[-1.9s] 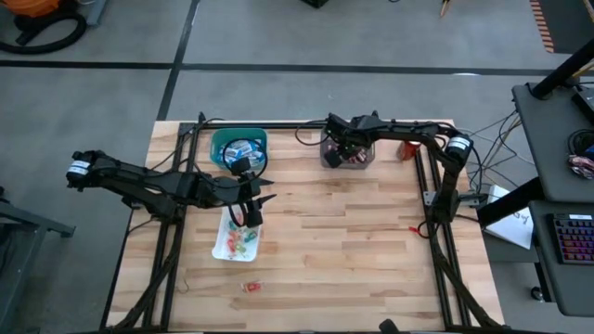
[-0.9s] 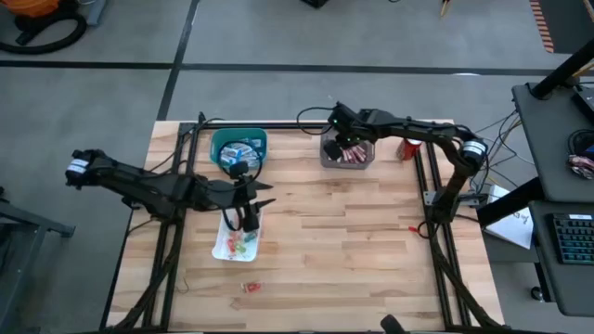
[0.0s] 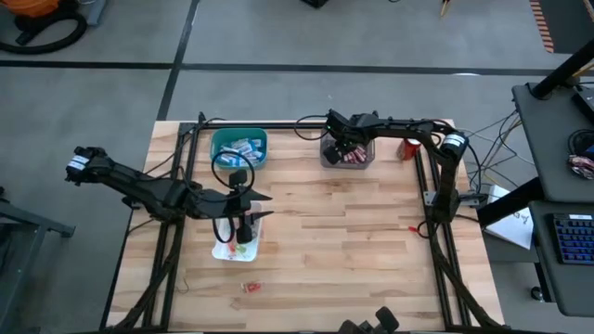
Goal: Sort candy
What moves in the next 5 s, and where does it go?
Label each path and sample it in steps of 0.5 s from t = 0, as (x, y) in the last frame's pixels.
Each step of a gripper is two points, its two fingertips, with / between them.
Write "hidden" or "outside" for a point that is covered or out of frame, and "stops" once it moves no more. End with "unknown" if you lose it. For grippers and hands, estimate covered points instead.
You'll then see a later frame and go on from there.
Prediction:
robot's left gripper: (272, 199)/(273, 210) (272, 199)/(273, 210) (272, 199)/(273, 210) (272, 199)/(273, 210) (269, 219)/(270, 231) (261, 253)/(262, 263) (248, 284)/(249, 297) (250, 280)/(251, 294) (251, 282)/(251, 291) (252, 287)/(252, 288) (250, 291)/(250, 291)
robot's right gripper: (343, 147)/(343, 147) (345, 146)/(345, 145) (345, 147)/(345, 147) (342, 143)/(342, 143) (344, 175)/(345, 175) (349, 211)/(349, 211) (354, 227)/(354, 227) (361, 243)/(361, 242) stops

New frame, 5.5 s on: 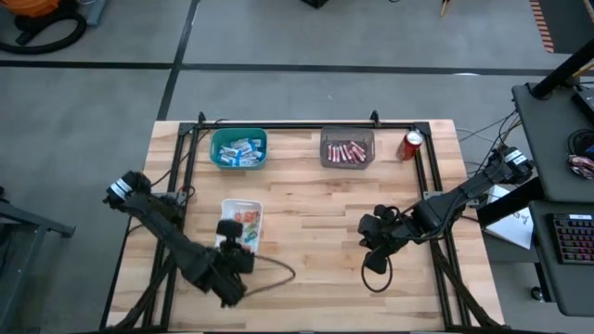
robot's left gripper: (241, 250)/(241, 250) (236, 230)/(236, 230) (237, 219)/(237, 219) (236, 213)/(236, 213) (236, 213)/(236, 213) (236, 210)/(235, 216) (250, 227)/(249, 231) (261, 241)/(261, 241) (251, 214)/(251, 214) (236, 204)/(236, 204) (228, 200)/(228, 200)
robot's right gripper: (361, 244)/(361, 244) (361, 244)/(361, 244) (360, 244)/(360, 243) (360, 242)/(360, 242) (359, 243)/(359, 242) (359, 243)/(359, 242) (353, 243)/(353, 243) (338, 243)/(337, 242) (333, 232)/(332, 232) (351, 218)/(351, 218) (368, 212)/(368, 211)

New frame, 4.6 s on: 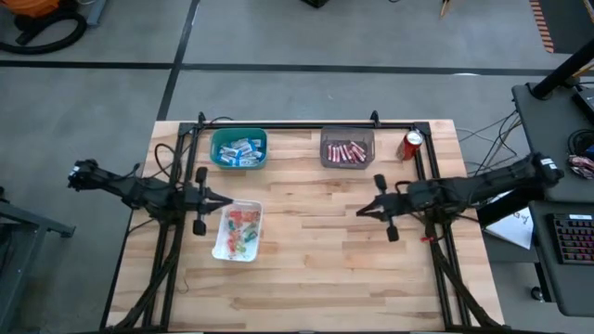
robot's right gripper: (355, 215)/(355, 215) (370, 211)/(370, 211) (377, 209)/(377, 209) stops

